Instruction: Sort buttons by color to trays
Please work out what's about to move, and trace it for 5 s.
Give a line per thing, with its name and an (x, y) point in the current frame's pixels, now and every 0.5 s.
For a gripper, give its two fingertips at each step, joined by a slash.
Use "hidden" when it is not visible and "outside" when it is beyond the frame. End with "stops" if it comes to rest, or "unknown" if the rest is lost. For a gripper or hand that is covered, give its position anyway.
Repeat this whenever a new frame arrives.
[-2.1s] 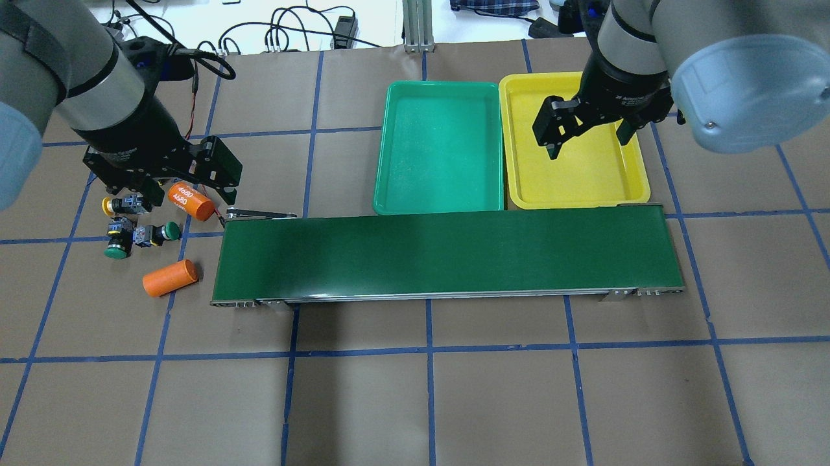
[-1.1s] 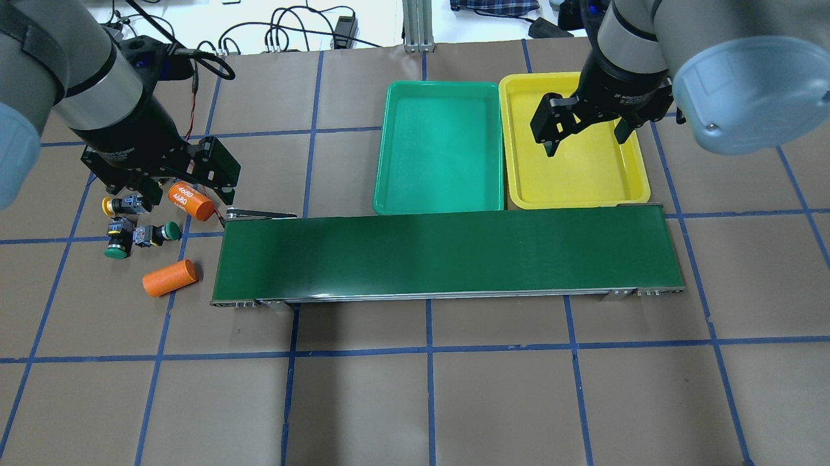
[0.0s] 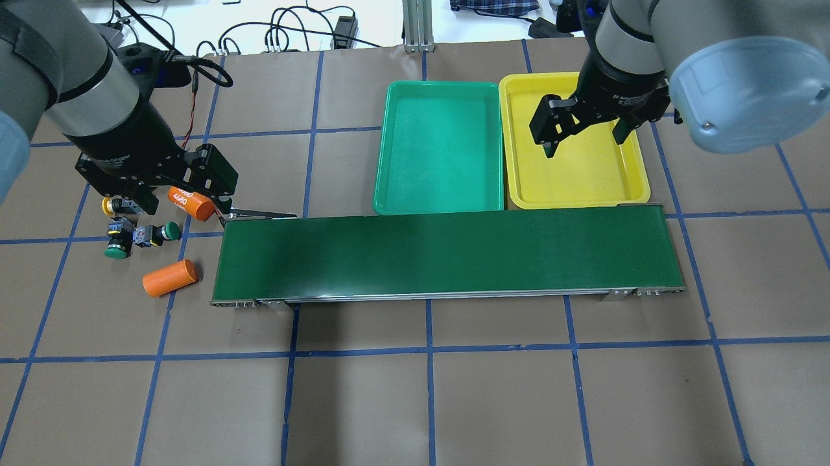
orange cylinder marked 4680: (191, 201) (191, 201) (191, 201) (191, 201) (191, 201) (191, 201) (191, 201) (192, 204) (191, 203) (187, 197) (196, 182)
robot's left gripper: (159, 209)/(226, 209) (137, 202)/(204, 199) (105, 172)/(162, 174) (126, 159)/(171, 170) (143, 171)/(182, 183) (159, 179)/(195, 191) (172, 188)/(207, 198) (176, 191)/(210, 202) (180, 195)/(212, 205) (173, 184)/(206, 194) (172, 171)/(214, 169)

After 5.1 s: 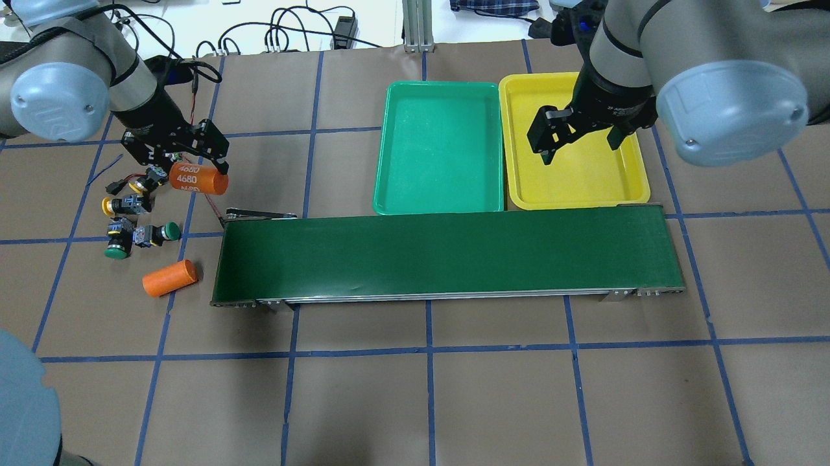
orange cylinder marked 4680: (198, 179) (214, 203) (230, 227) (246, 252) (256, 253) (265, 251) (273, 249) (281, 249) (289, 249) (297, 248) (310, 247)
robot's left gripper: (180, 176)/(223, 172) (209, 224)/(254, 216) (219, 246)/(264, 239) (226, 251)/(271, 244) (220, 226)/(267, 218) (158, 193)/(206, 178) (132, 219)/(178, 200) (135, 262)/(181, 243) (139, 277)/(186, 259) (141, 285)/(188, 268) (144, 286)/(190, 269)
robot's right gripper: (547, 158)/(608, 145) (546, 156)/(607, 143) (547, 139)/(608, 127) (552, 126)/(614, 113) (553, 122)/(616, 110) (560, 115)/(623, 104) (563, 113)/(626, 101) (560, 108)/(622, 96) stops

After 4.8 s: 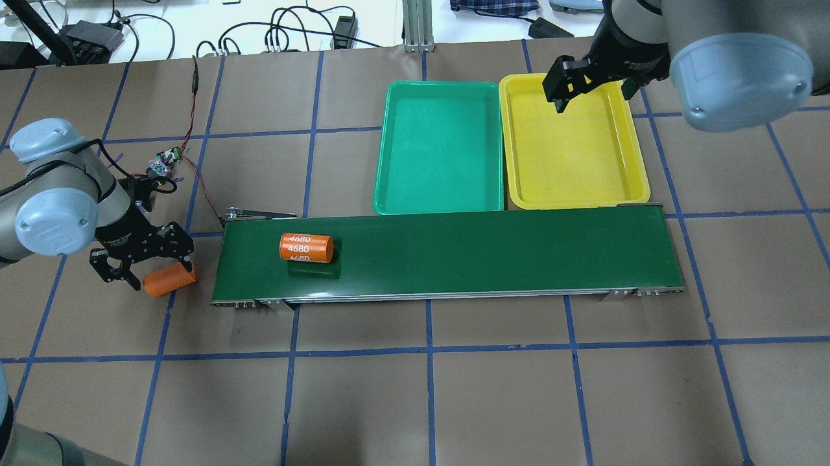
orange cylinder marked 4680: (306, 247) (315, 247) (325, 247) (334, 247) (344, 246) (352, 246) (359, 246) (370, 246) (380, 246) (388, 245) (400, 245)
plain orange cylinder: (170, 277) (170, 277) (169, 253) (167, 215) (207, 206) (235, 221) (241, 234) (252, 238) (261, 243) (266, 249) (279, 252)
robot's left gripper: (142, 286)/(189, 268) (146, 288)/(192, 271) (145, 282)/(188, 267) (131, 230)/(177, 219) (190, 202)/(236, 202) (213, 228)/(257, 229) (220, 241)/(263, 242) (219, 231)/(266, 231) (183, 193)/(232, 193) (122, 184)/(166, 189) (116, 171)/(151, 186)

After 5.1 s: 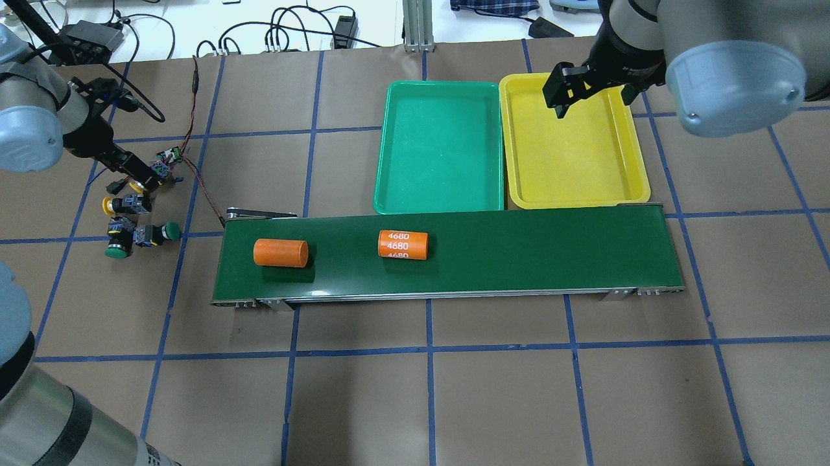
orange cylinder marked 4680: (403, 245) (412, 245) (421, 244) (430, 244) (440, 243) (450, 243) (458, 243) (467, 243) (477, 242) (487, 242) (495, 242)
plain orange cylinder: (281, 252) (290, 252) (299, 252) (308, 252) (318, 252) (327, 251) (336, 251) (342, 251) (353, 251) (362, 250) (371, 250)
yellow push button: (147, 181) (147, 181) (147, 175) (147, 169) (149, 166) (169, 189) (196, 221) (216, 234) (236, 246) (252, 255) (261, 253)
robot's left gripper: (119, 168)/(152, 185) (134, 169)/(161, 188) (143, 174)/(165, 191) (149, 172)/(158, 179) (143, 161)/(155, 165) (162, 192)/(177, 191) (194, 223)/(210, 222) (214, 238)/(230, 237) (226, 247)/(242, 246) (214, 245)/(253, 244) (174, 209)/(224, 206)

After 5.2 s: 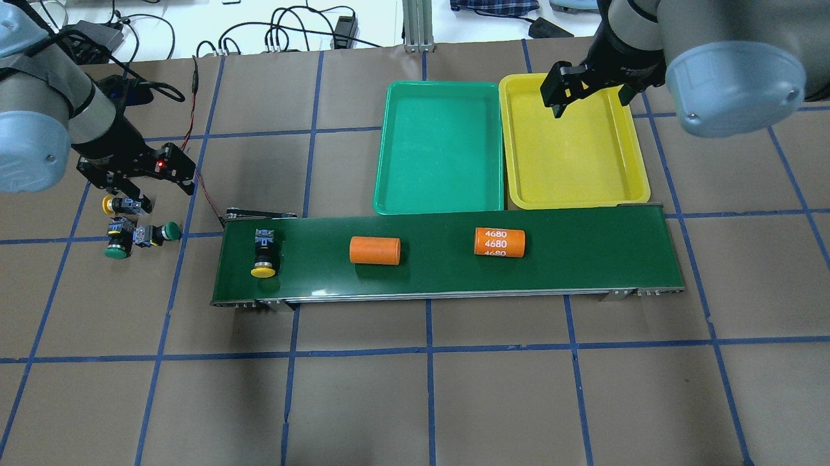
orange cylinder marked 4680: (499, 242) (508, 242) (518, 241) (526, 241) (534, 241) (543, 241) (553, 240) (562, 240) (572, 239) (580, 239) (588, 238)
plain orange cylinder: (375, 250) (384, 250) (392, 250) (402, 250) (410, 249) (418, 249) (427, 249) (437, 249) (446, 248) (454, 247) (463, 247)
yellow push button: (265, 252) (273, 252) (282, 252) (290, 252) (298, 252) (306, 252) (315, 252) (324, 251) (333, 251) (341, 251) (350, 251)
robot's left gripper: (142, 196)/(192, 191) (107, 184)/(156, 177) (104, 193)/(149, 179) (104, 193)/(147, 176) (114, 205)/(154, 186) (107, 210)/(146, 189) (111, 217)/(150, 196) (106, 211)/(145, 189) (117, 218)/(154, 193) (115, 224)/(151, 198) (127, 219)/(145, 206)

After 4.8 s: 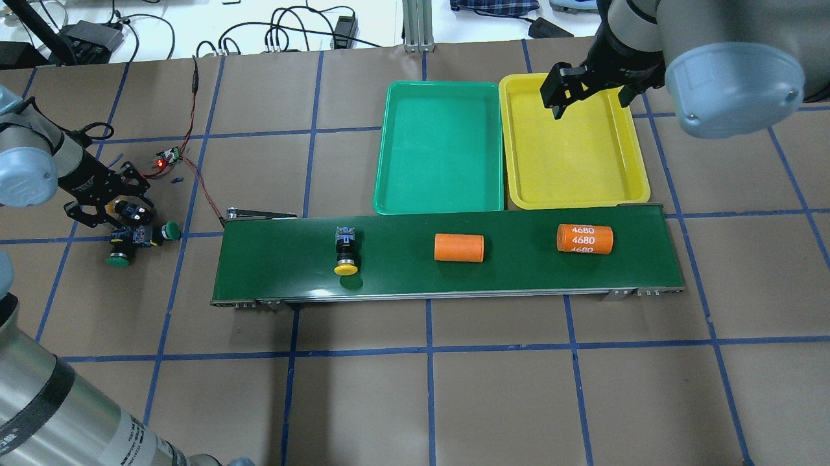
orange cylinder marked 4680: (585, 238) (594, 238) (604, 238) (614, 237) (623, 237) (633, 236) (642, 236) (651, 235) (662, 234) (667, 234) hidden
plain orange cylinder: (459, 247) (468, 247) (478, 247) (488, 246) (497, 246) (506, 246) (515, 245) (524, 245) (534, 245) (543, 245) (550, 245)
yellow push button: (346, 251) (356, 251) (365, 251) (374, 250) (381, 250) (390, 250) (400, 249) (408, 249) (419, 249) (426, 249) (433, 249)
yellow push button: (131, 212) (116, 192) (155, 199) (201, 208) (235, 222) (248, 237) (257, 242) (266, 242) (276, 242) (284, 242) (290, 242)
robot's left gripper: (121, 225)/(151, 203) (120, 201)/(134, 193) (137, 173)/(152, 167) (196, 197)/(212, 195) (236, 227)/(252, 226) (243, 240)/(260, 240) (243, 256)/(263, 256) (201, 226)/(249, 225) (125, 200)/(176, 190) (129, 223)/(173, 199) (143, 236)/(182, 208)
robot's right gripper: (557, 112)/(619, 102) (558, 112)/(619, 102) (558, 112)/(619, 101) (557, 112)/(618, 102) (559, 110)/(620, 99) (555, 123)/(617, 113) (505, 144)/(566, 140) (475, 165)/(535, 161) (440, 202)/(494, 198) (425, 220)/(473, 216) (416, 224)/(460, 221)

